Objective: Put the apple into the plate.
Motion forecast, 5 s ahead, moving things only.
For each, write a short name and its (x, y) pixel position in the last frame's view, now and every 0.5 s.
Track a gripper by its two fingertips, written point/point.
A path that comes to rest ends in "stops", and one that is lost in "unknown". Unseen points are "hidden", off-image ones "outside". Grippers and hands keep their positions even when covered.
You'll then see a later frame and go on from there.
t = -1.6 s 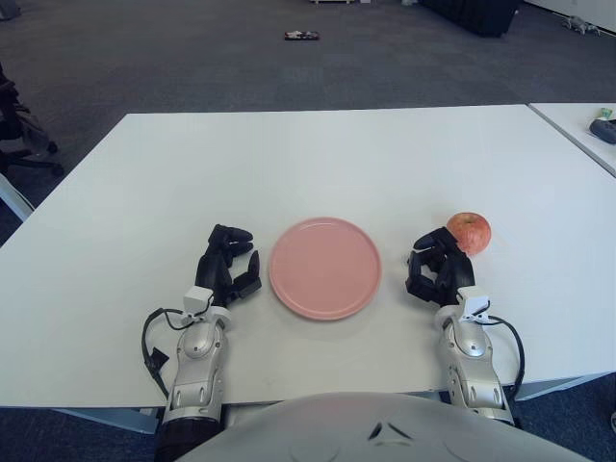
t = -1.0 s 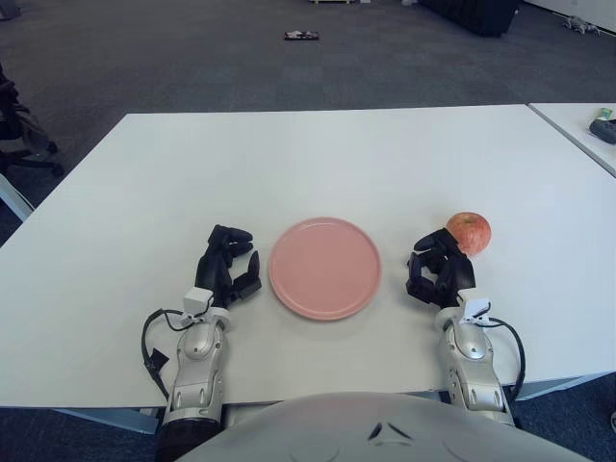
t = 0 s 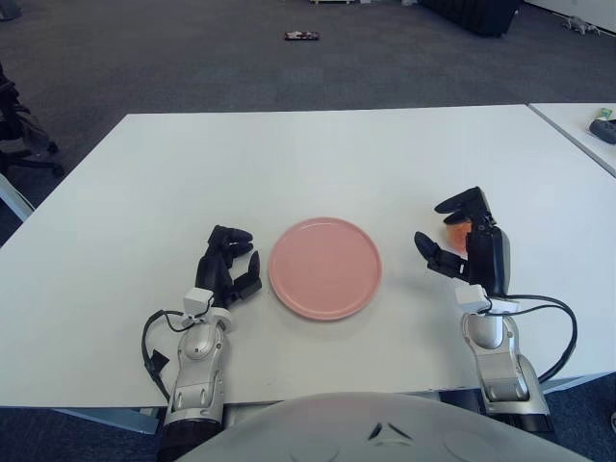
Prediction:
red apple: (468, 234) (468, 234) (468, 234) (468, 234) (468, 234) (468, 234) (471, 234) (476, 233) (482, 233) (486, 233) (488, 233)
right gripper: (417, 233)/(435, 209) (426, 216)/(474, 168) (432, 204)/(501, 137) (426, 218)/(481, 153) (421, 236)/(460, 173) (422, 242)/(457, 182) (426, 242)/(461, 189) (431, 238)/(471, 194) (437, 234)/(480, 200) (441, 233)/(482, 207) (444, 234)/(478, 214)

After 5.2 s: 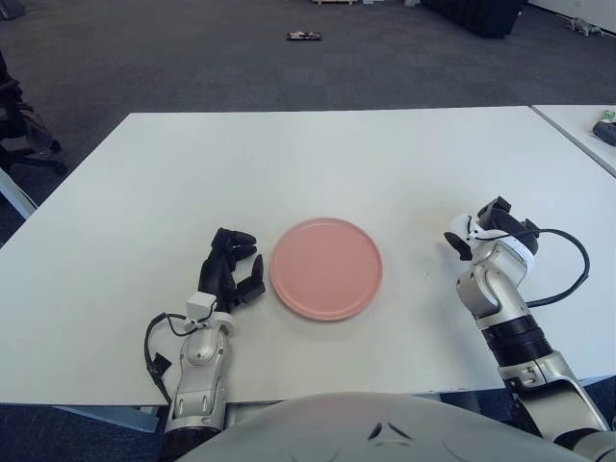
red apple: (488, 233) (490, 235) (492, 237) (475, 236) (457, 234) (426, 228) (387, 231) (368, 244) (362, 259) (358, 264) (357, 263)
right gripper: (445, 234)/(478, 215) (449, 235)/(479, 214) (456, 244)/(481, 214) (443, 243)/(465, 211) (430, 242)/(448, 208) (403, 240)/(415, 201) (370, 251)/(371, 204) (356, 270)/(346, 222) (354, 287)/(335, 241) (348, 296)/(328, 242) (339, 298)/(323, 230)

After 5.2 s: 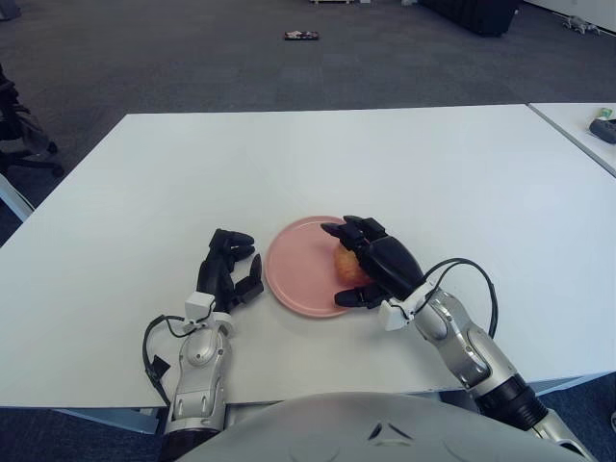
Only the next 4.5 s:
right gripper: (336, 298)/(321, 225) (333, 297)/(325, 217) (342, 288)/(347, 205) (355, 262)/(386, 175) (398, 234)/(429, 180) (421, 223)/(438, 200) (414, 230)/(419, 220) (403, 238)/(407, 231) (399, 248)/(401, 243) (398, 251)/(398, 246)

